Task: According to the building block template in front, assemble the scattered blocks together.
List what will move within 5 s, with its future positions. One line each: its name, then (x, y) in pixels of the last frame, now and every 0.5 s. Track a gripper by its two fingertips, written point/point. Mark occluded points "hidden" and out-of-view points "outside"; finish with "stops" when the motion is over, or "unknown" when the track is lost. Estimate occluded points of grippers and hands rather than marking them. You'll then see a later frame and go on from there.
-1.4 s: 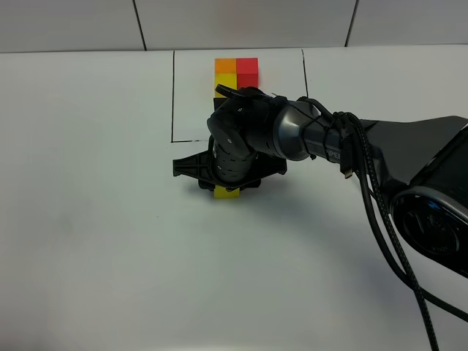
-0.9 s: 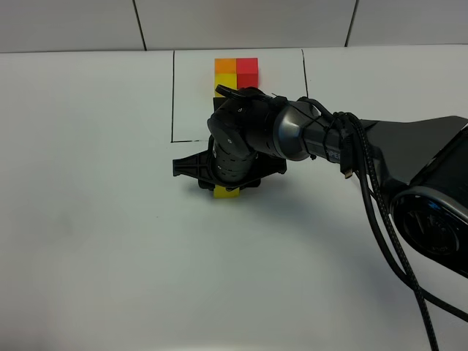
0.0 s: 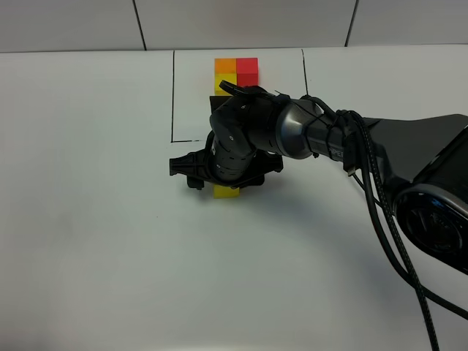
black robot gripper: (198, 187)/(254, 184) (213, 167)/(278, 160) (233, 143)/(304, 134) (294, 121)/(365, 114) (354, 99)/(425, 94) (388, 86)/(459, 83) outside outside outside outside outside

